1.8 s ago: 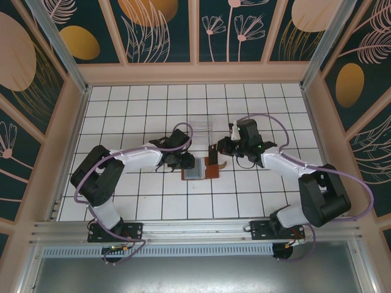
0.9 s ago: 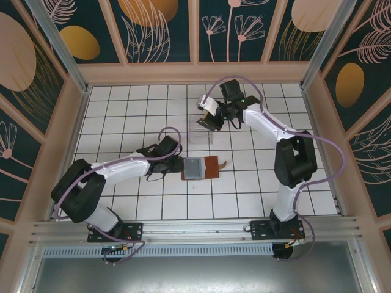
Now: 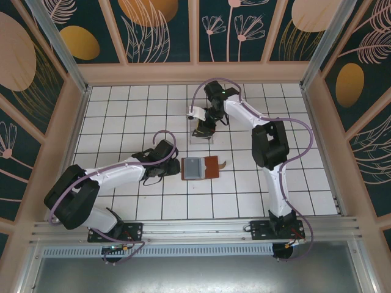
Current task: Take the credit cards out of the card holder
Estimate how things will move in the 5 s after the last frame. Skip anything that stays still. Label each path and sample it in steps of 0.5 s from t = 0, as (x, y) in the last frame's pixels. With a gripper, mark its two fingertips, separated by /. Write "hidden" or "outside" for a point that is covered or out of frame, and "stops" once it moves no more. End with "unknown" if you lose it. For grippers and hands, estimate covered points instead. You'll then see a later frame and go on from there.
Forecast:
robot's left gripper: (168, 168)/(176, 167) (169, 168)/(176, 167) (169, 168)/(176, 167) (169, 168)/(177, 167) (170, 167)/(178, 166) (171, 168)/(178, 167) (174, 167)/(181, 166) (181, 165)/(188, 165) (183, 163)/(190, 163) (168, 159)/(175, 158) (163, 158)/(170, 157)
robot's right gripper: (198, 130)/(198, 130) (197, 135)/(197, 131) (199, 130)/(199, 125) (201, 126)/(202, 120) (202, 127)/(203, 121) (203, 131)/(204, 126) (203, 127)/(206, 122) (211, 131)/(217, 128) (207, 141)/(213, 140) (189, 161)/(197, 162) (183, 168)/(190, 169)

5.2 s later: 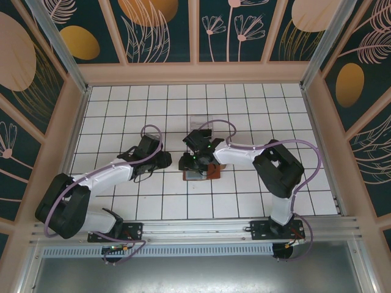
robot's left gripper: (161, 160)/(169, 159) (162, 160)/(169, 158) (164, 159)/(171, 158) (177, 158)/(183, 158) (184, 160)/(190, 160) (184, 166)/(188, 166) stops
robot's right gripper: (182, 168)/(190, 169) (193, 168)/(201, 169) (201, 165)/(211, 165) (211, 168)/(221, 167) (210, 165)/(218, 166) (199, 161)/(205, 163) (195, 163)/(200, 165) (195, 164)/(200, 166) (194, 164)/(200, 166) (197, 164)/(203, 165) (199, 164)/(202, 165)

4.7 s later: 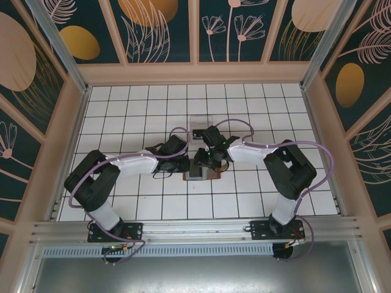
robot's right gripper: (197, 163)/(203, 165) (199, 164)/(202, 165) (199, 164)/(202, 165) (198, 164)/(202, 165) (197, 164)/(202, 165) (198, 165)/(201, 166) (196, 166)/(196, 167) (197, 164)/(198, 164) (203, 161)/(206, 162) (200, 171)/(204, 172) (199, 164)/(202, 164)

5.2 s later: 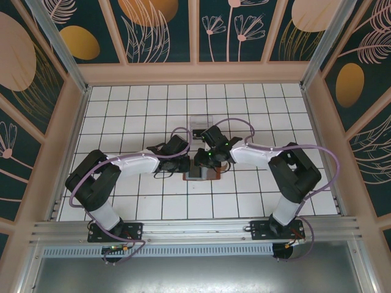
robot's right gripper: (196, 163)/(200, 164) (197, 165)/(202, 166) (197, 163)/(202, 164) (199, 165)/(204, 166) (200, 166)/(204, 167) (201, 166)/(203, 167) (200, 165)/(200, 166) (203, 167)/(203, 167) (206, 169)/(208, 169) (203, 167)/(206, 169) (207, 168)/(207, 168)

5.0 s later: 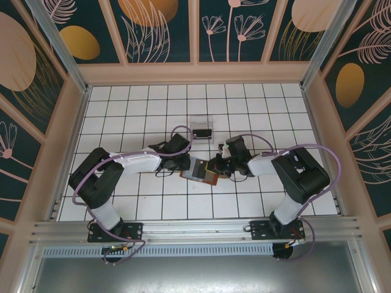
black credit card: (200, 169) (212, 168) (214, 158) (213, 142) (210, 131) (206, 129) (202, 132) (200, 133) stops
robot's right gripper: (207, 168)/(207, 168) (219, 167)/(219, 167) (219, 154)/(219, 154) (217, 139)/(217, 139) (212, 131)/(213, 130) (208, 127)/(208, 127) (205, 129)/(205, 129) (202, 131)/(202, 131) (200, 134)/(200, 131) (201, 132)/(201, 127) (200, 120)/(202, 115)

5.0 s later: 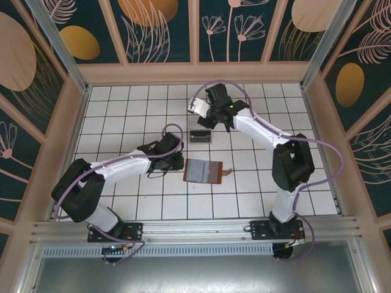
robot's left gripper: (178, 163)/(181, 163) (181, 170)/(183, 170) (182, 173)/(184, 173) (175, 167)/(177, 166) (170, 165)/(172, 165) (170, 166)/(172, 165) (170, 166)/(172, 165) (171, 165)/(174, 165) (175, 165)/(177, 165) (187, 164)/(190, 164) (186, 168)/(189, 169)
robot's right gripper: (200, 120)/(203, 115) (209, 129)/(212, 128) (206, 135)/(210, 135) (193, 158)/(197, 158) (185, 168)/(189, 168) (187, 170)/(192, 171) (193, 171)/(199, 171) (202, 169)/(212, 168) (213, 171)/(223, 171) (214, 165)/(223, 166) (204, 164)/(211, 166)

